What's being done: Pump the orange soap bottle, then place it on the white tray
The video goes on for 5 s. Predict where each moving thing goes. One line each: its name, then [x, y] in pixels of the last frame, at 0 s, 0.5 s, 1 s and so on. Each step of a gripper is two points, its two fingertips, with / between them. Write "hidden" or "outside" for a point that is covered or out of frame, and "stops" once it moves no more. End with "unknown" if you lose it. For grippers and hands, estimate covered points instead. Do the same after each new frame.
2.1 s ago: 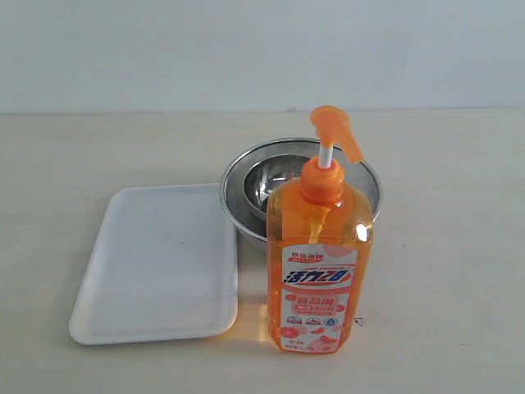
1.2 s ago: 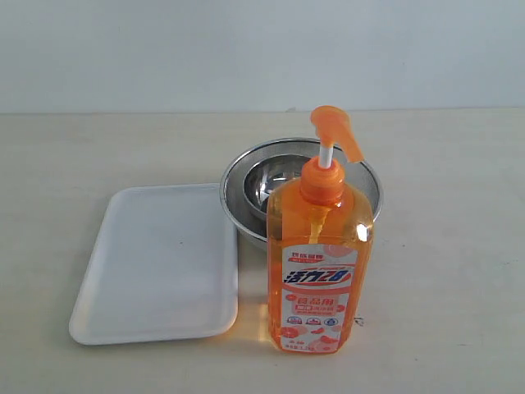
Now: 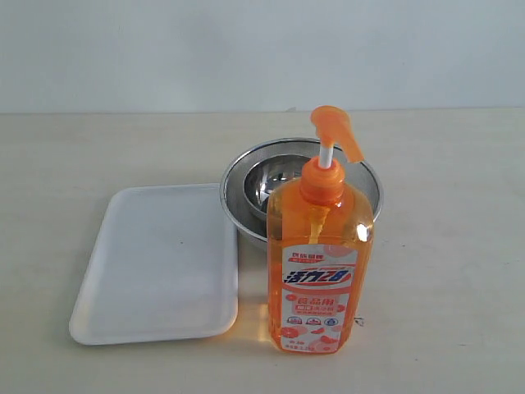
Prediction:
robot's right gripper: outside outside outside [501, 86]/[501, 86] [439, 202]/[439, 202] [372, 263]/[395, 230] [352, 295]/[405, 210] [338, 295]/[384, 214] [327, 289]/[366, 209] [287, 293]/[320, 209] [267, 294]/[295, 224]

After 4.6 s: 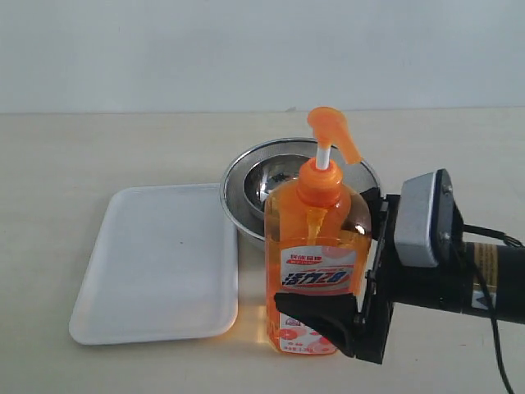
orange soap pump bottle: [317, 251] [308, 255] [300, 259] [393, 177] [479, 111] [473, 117] [450, 149] [448, 144] [444, 152] [440, 158] [438, 157]
robot's right gripper: [277, 297]/[309, 215] [272, 281]/[292, 232] [273, 287]/[293, 238] [363, 164]/[413, 133] [445, 111]/[510, 94] [441, 114]/[502, 108] [415, 146]/[469, 141] [415, 141]/[469, 135] [411, 153]/[463, 149] [408, 154]/[459, 151] [407, 155]/[458, 150]

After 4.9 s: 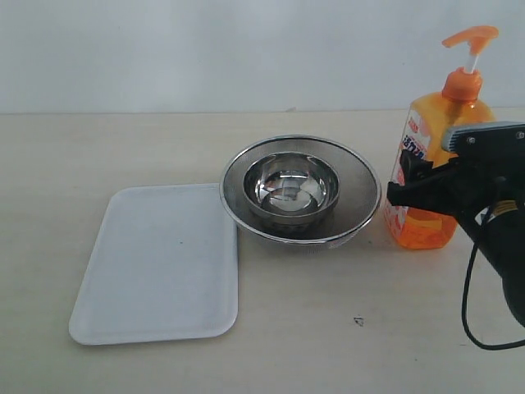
orange soap pump bottle: [439, 158] [433, 156] [427, 154] [422, 152] [423, 151] [423, 150] [424, 150] [424, 150] [422, 151] stops
robot's left gripper: outside outside outside outside [107, 151]/[111, 150] [173, 92]/[177, 92] [328, 54]/[332, 54] [375, 84]/[378, 85] [383, 72]/[387, 72] [371, 85]/[374, 86] outside
robot's right gripper: [407, 155]/[459, 150] [406, 156]/[458, 146] [391, 161]/[440, 137] [390, 160]/[437, 135] [390, 160]/[437, 135] [391, 159]/[439, 135] [392, 159]/[440, 134] [391, 158]/[438, 133] stops

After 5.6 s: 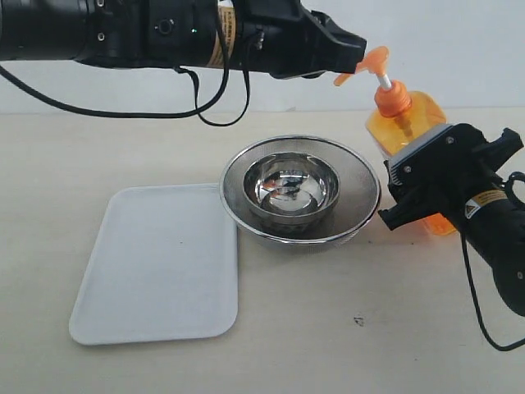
orange soap pump bottle: [417, 153] [414, 153] [413, 153] [417, 154] [420, 155] [421, 156] [420, 156] [409, 154] [405, 154] [409, 154] [418, 155]
robot's left gripper: [363, 48]/[366, 49] [367, 48]/[370, 49] [361, 49]/[364, 50] [366, 61]/[370, 62] [366, 72]/[370, 72] [362, 78]/[365, 79] [361, 80]/[364, 81] [359, 63]/[362, 64] [356, 43]/[359, 44] [353, 69]/[356, 70] [352, 84]/[355, 84]
robot's right gripper: [390, 162]/[435, 132] [390, 164]/[433, 132] [389, 165]/[431, 132] [391, 165]/[434, 133] [394, 166]/[437, 134] [393, 168]/[436, 135] [393, 167]/[436, 135] [382, 165]/[425, 133] [376, 165]/[418, 132] [379, 165]/[422, 132] [386, 166]/[429, 133]

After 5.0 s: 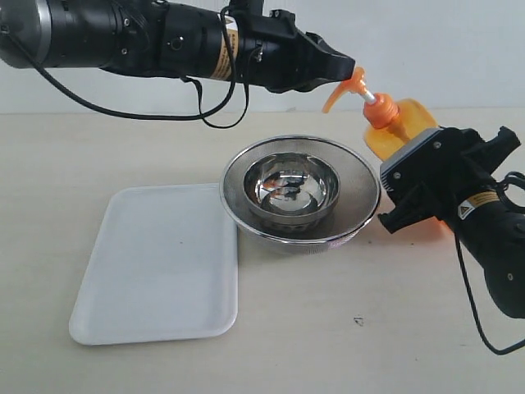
orange soap pump bottle: [418, 154] [421, 157] [421, 158] [418, 156] [413, 153] [430, 149] [451, 149] [466, 150] [474, 132] [462, 78] [361, 42]
robot's left gripper: [352, 82]/[355, 83] [348, 88]/[351, 89] [350, 89]/[353, 89] [350, 105]/[353, 105] [363, 88]/[366, 89] [249, 65]/[252, 66] [114, 103]/[117, 105] [10, 202]/[13, 204] outside/[1, 198] outside outside
robot's right gripper: [386, 166]/[428, 133] [388, 166]/[430, 134] [388, 166]/[431, 134] [392, 171]/[436, 137] [381, 154]/[429, 125] [397, 145]/[448, 123] [421, 136]/[477, 127] [437, 135]/[494, 132] [439, 133]/[496, 134] [479, 34]/outside outside

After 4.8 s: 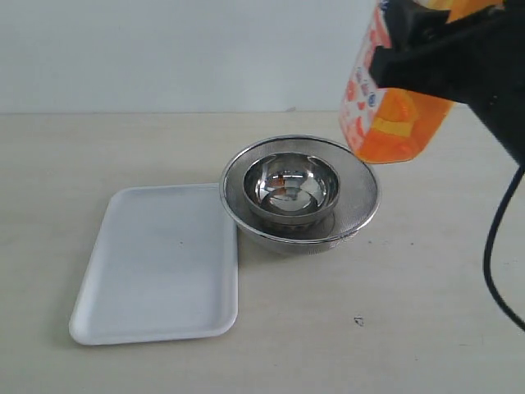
orange soap pump bottle: [418, 45] [246, 37] [135, 164] [139, 170] [143, 175] [142, 183] [143, 187] stops
robot's right gripper: outside outside [93, 150]/[155, 127] [111, 165]/[169, 144] [111, 157]/[168, 139] [109, 166]/[167, 148] [94, 158]/[181, 132] [102, 164]/[189, 139] [79, 167]/[173, 139] [77, 169]/[176, 135] [84, 184]/[183, 143]

